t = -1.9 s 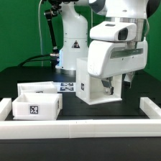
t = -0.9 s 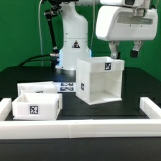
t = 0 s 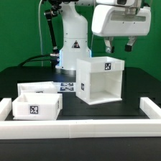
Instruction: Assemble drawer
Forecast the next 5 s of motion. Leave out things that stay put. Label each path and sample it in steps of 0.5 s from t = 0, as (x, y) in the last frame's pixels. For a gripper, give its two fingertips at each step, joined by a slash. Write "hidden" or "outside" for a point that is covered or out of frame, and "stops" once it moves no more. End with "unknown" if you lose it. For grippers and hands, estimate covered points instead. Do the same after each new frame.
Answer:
white drawer housing box: (100, 80) (100, 80) (99, 80) (98, 81) (98, 83) (95, 85) (96, 86) (97, 88) (97, 90) (99, 93) (103, 95)
gripper: (112, 52)/(127, 51) (111, 62)/(126, 60) (107, 66)/(121, 64) (114, 65)/(115, 65) (114, 65)/(115, 65) (113, 67)/(114, 67) (113, 69)/(114, 69) (115, 70)/(117, 70) (115, 74)/(117, 74) (119, 75)/(121, 75) (124, 79)/(125, 79)

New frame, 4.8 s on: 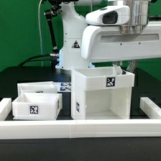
white drawer housing box: (102, 95) (103, 95) (109, 94) (114, 93) (119, 93) (124, 93) (128, 93) (132, 94) (136, 95) stops
gripper: (124, 79)/(125, 79) (126, 79)/(127, 79) (134, 80)/(136, 80) (137, 80)/(138, 81) (130, 79)/(132, 80) (134, 80)/(135, 81) (132, 83)/(133, 84) (136, 85)/(137, 86) (133, 83)/(140, 87) (127, 70)/(144, 73) (125, 68)/(144, 70)

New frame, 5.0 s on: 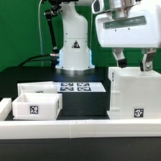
gripper: (125, 68)/(144, 70) (117, 66)/(148, 66) (97, 66)/(128, 64) (58, 75)/(86, 72) (57, 76)/(85, 74) (42, 91)/(69, 90) (39, 96)/(65, 95) (42, 105)/(67, 104) (43, 108)/(68, 108) (50, 108)/(64, 108) (56, 108)/(57, 108)

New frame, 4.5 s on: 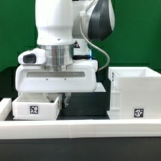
white drawer tray with knob: (37, 106) (37, 106) (38, 106) (44, 105) (51, 105) (59, 106) (65, 107) (75, 108) (85, 109) (90, 110) (96, 111)
gripper: (50, 108)/(64, 108) (56, 108)/(57, 108) (58, 107)/(60, 107) (57, 104)/(59, 104) (65, 104)/(66, 103) (63, 104)/(63, 104) (65, 104)/(65, 103) (69, 104)/(70, 104) (76, 105)/(76, 105) (81, 108)/(81, 108) (83, 109)/(83, 108)

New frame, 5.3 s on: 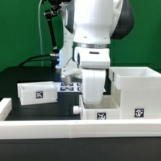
white drawer tray with knob: (99, 111) (104, 111) (107, 111) (106, 111) (106, 111) (106, 111) (106, 111) (106, 111) (108, 111) (113, 111) (121, 111)
gripper: (87, 109)/(87, 108) (92, 109)/(92, 108) (94, 109)/(94, 109) (97, 108)/(94, 100) (90, 98)/(88, 89) (80, 99)/(78, 90) (75, 112)/(73, 100) (73, 117)/(71, 104) (80, 119)/(78, 107) (93, 120)/(90, 109) (96, 120)/(93, 109)

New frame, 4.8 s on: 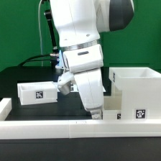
white drawer tray with knob: (119, 111) (125, 111) (129, 111) stops
gripper: (96, 120)/(93, 109) (103, 120)/(98, 110) (111, 119)/(105, 108) (95, 120)/(91, 108) (66, 110)/(69, 101) (54, 102)/(59, 94) (51, 102)/(63, 94) (45, 91)/(65, 86) (40, 84)/(62, 80) (40, 84)/(62, 80) (38, 84)/(59, 81)

